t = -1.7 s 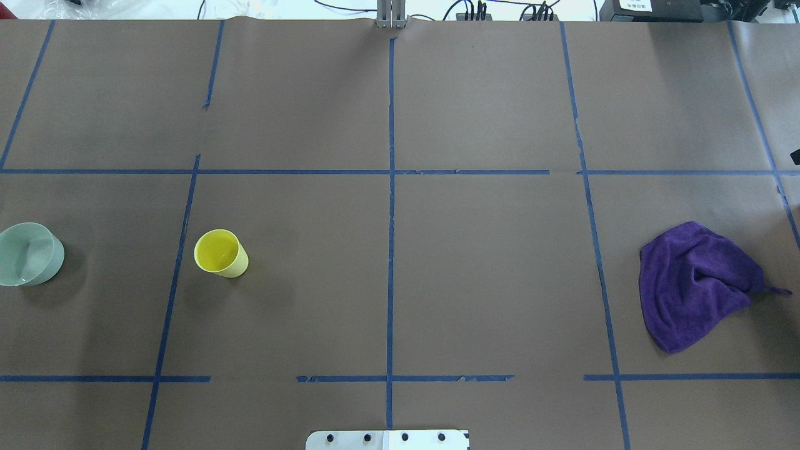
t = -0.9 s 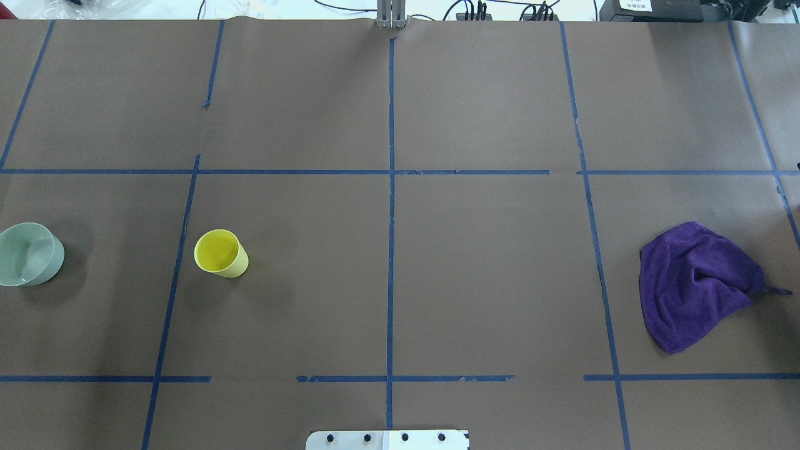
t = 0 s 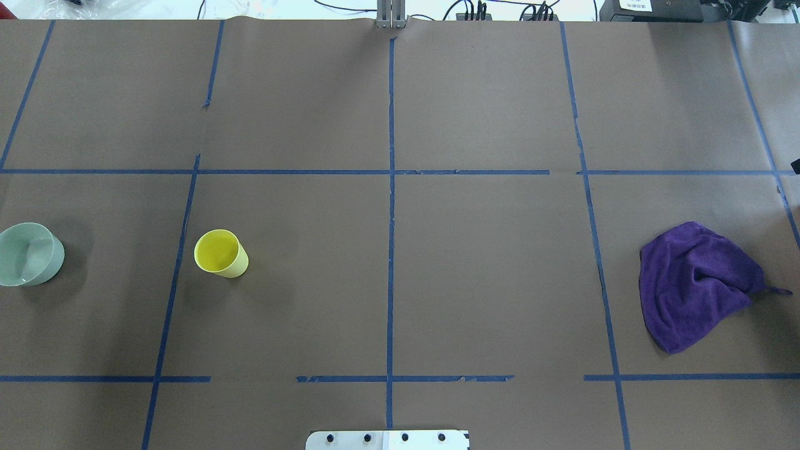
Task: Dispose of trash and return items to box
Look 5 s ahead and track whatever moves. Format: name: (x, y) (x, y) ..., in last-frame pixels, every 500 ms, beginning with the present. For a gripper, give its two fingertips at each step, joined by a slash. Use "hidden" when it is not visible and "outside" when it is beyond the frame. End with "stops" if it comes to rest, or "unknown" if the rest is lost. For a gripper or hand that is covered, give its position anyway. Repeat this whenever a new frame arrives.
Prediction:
yellow cup: (221, 252) (221, 252) (221, 252) (221, 252) (179, 235) (129, 215) (94, 201) hidden hidden hidden hidden
robot's left gripper: outside (48, 221)/(89, 225) (159, 247)/(203, 240) (188, 258)/(232, 250) (206, 264)/(234, 259) (211, 248)/(212, 248) (53, 204)/(55, 204) outside outside outside outside
robot's right gripper: (798, 171)/outside (793, 171)/outside (792, 173)/outside (791, 174)/outside (791, 175)/outside (792, 177)/outside (792, 178)/outside (793, 179)/outside (789, 182)/outside (780, 187)/outside (771, 191)/outside

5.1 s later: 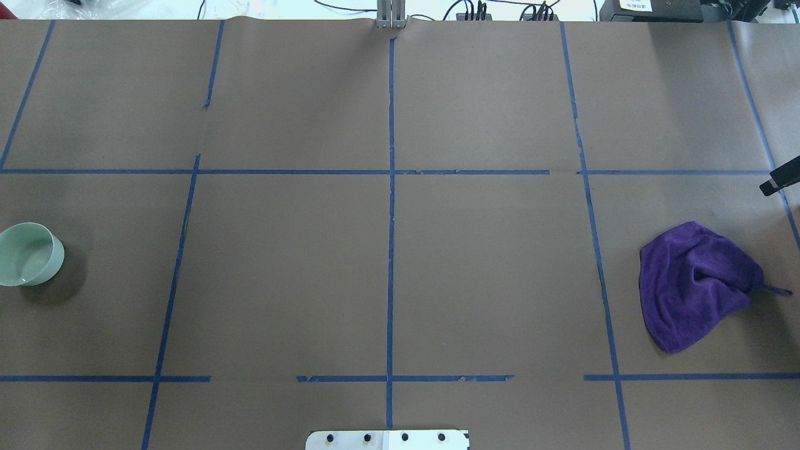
purple cloth: (698, 284) (698, 284) (698, 284) (698, 284) (697, 284) (717, 265) (765, 218) hidden hidden hidden hidden
robot's left gripper: outside outside outside outside outside outside outside outside outside outside/(6, 208) outside/(32, 233)
robot's right gripper: (767, 193)/outside (758, 193)/(797, 183) (719, 221)/(762, 220) (669, 258)/(715, 265) (680, 274)/(711, 280) (704, 258)/(705, 258) outside outside outside outside outside

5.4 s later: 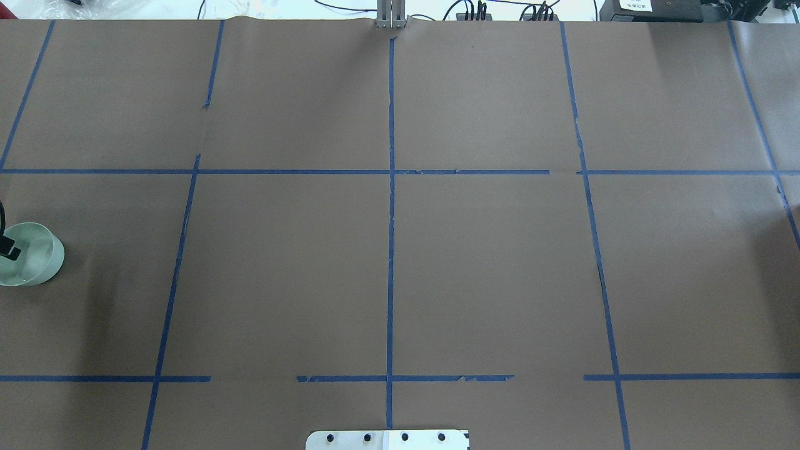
pale green bowl: (29, 254) (26, 256) (29, 261) (11, 234) hidden hidden hidden hidden hidden hidden hidden
robot's left gripper: outside/(36, 256) (7, 262)/(34, 267) (26, 268)/(28, 268) (14, 232)/(15, 232) outside outside outside outside outside outside outside
robot's right gripper: outside outside (761, 167)/outside (734, 172)/(778, 180) (723, 178)/(768, 185) (723, 180)/(768, 187) (725, 181)/(769, 189) (725, 181)/(770, 189) (728, 182)/(773, 189) (733, 174)/(780, 179) (778, 184)/outside

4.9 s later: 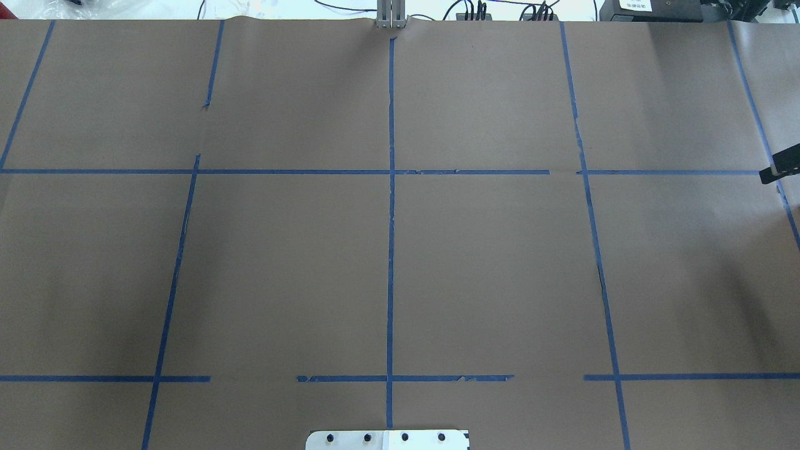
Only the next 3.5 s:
robot's right gripper: (758, 178)/outside outside outside outside (784, 197)/outside (792, 191)/outside (798, 186)/outside (799, 187)/outside

